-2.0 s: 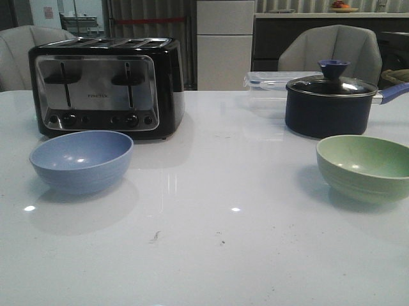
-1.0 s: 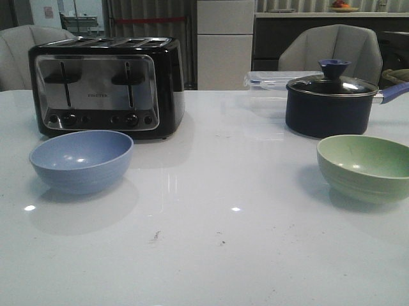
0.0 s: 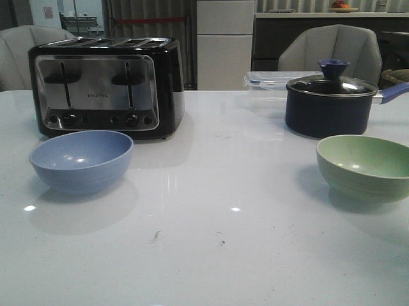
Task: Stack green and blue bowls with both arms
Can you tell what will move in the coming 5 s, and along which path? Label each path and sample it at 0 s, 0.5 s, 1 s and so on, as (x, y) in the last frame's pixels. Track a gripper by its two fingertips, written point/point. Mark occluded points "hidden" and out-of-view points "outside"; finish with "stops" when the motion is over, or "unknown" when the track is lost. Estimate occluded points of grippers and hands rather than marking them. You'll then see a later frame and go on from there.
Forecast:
green bowl: (369, 169) (369, 169) (369, 169) (369, 169) (369, 169) (348, 166) (235, 160) (210, 193) (208, 201) stops
robot's left gripper: outside outside outside outside outside outside outside outside outside outside outside/(19, 134)
robot's right gripper: outside outside outside outside outside (406, 160)/outside (266, 140)/(279, 139) (242, 195)/(256, 192) (229, 121)/(262, 116) (310, 70)/(348, 64) (340, 75)/(379, 68)

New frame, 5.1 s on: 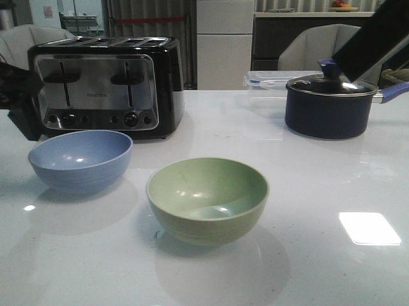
blue bowl: (82, 162) (90, 135) (99, 109) (185, 106) (221, 127) (213, 183) stops
robot's left gripper: outside/(33, 144) (35, 169)/(51, 170) (54, 120)/(62, 120) (144, 101)/(152, 101) (178, 119)/(186, 120) (175, 168)/(184, 170) (148, 92)/(172, 98) (23, 46)/(48, 56) outside outside outside
robot's right gripper: (340, 75)/(379, 68) (341, 76)/(379, 68) (341, 79)/(380, 70) (341, 79)/(380, 70) (341, 79)/(380, 70) (341, 79)/(380, 70) (341, 79)/(380, 70) (341, 79)/(380, 70) (345, 80)/(383, 70) (361, 78)/(374, 74) (361, 78)/(374, 74)

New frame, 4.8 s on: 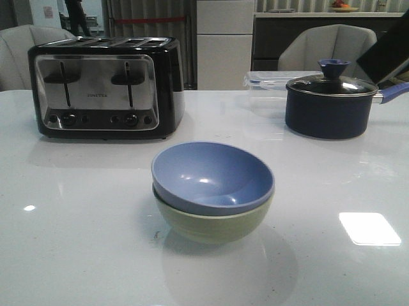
robot's right gripper: (361, 78)/(374, 74) (361, 78)/(374, 74) (361, 78)/(374, 74) (361, 78)/(374, 74) (362, 79)/(374, 75) (362, 79)/(374, 75) outside outside outside outside outside

